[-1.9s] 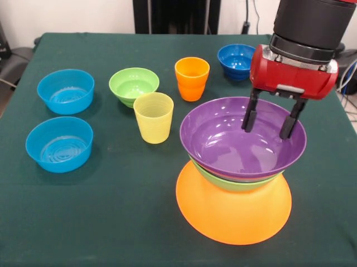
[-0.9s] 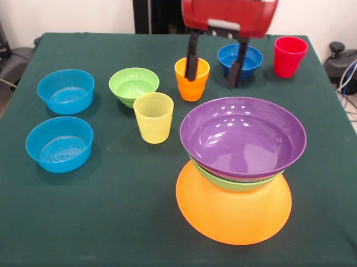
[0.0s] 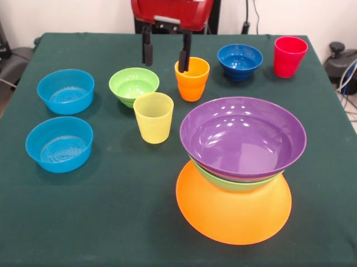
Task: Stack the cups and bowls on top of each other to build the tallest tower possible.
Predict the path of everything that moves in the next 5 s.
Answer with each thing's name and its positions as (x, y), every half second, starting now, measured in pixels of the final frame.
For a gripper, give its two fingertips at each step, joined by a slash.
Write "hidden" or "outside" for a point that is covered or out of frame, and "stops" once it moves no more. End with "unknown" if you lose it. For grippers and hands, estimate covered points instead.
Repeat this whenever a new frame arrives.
orange cup: (192, 78) (192, 78) (192, 78) (192, 78) (192, 78) (191, 78) (190, 78) (189, 77) (189, 76) (186, 74) (183, 74)
gripper: (180, 70)/(154, 65) (187, 63)/(165, 59) (203, 62)/(181, 59) (221, 81)/(200, 80) (217, 83)/(198, 81) (208, 75)/(190, 72) (207, 76)/(188, 72) (206, 76)/(188, 71) (209, 73)/(192, 68) (202, 70)/(202, 70) (201, 74)/(201, 74)

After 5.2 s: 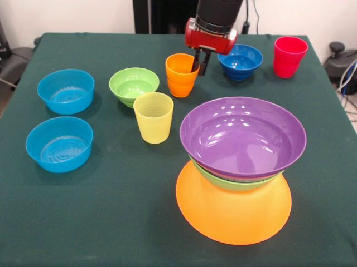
orange cup: (182, 75) (185, 67) (194, 51) (219, 60) (243, 40) (253, 17) (262, 34) (272, 75) (268, 99) (257, 108) (253, 117)
gripper: (200, 75)/(200, 75) (201, 65)/(201, 65) (210, 48)/(210, 48) (242, 61)/(242, 61) (280, 41)/(280, 41) (288, 6)/(288, 6) (296, 28)/(296, 28) (310, 75)/(310, 75) (299, 103)/(299, 103) (290, 108)/(290, 108) (285, 116)/(285, 116)

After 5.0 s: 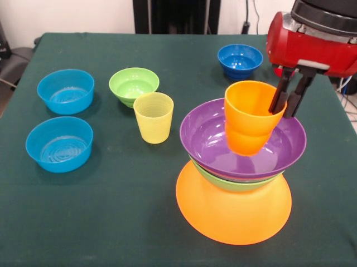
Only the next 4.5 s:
orange cup: (253, 117) (233, 125) (235, 119) (241, 113) (242, 119) (245, 124) (245, 124) (243, 121) (239, 120) (240, 118)
gripper: (284, 118)/(284, 118) (265, 122)/(265, 122) (266, 113)/(266, 113) (271, 110)/(271, 110) (273, 117)/(273, 117) (276, 120)/(276, 120) (275, 120)/(275, 120) (271, 118)/(271, 118) (268, 115)/(268, 115) (285, 115)/(256, 112)

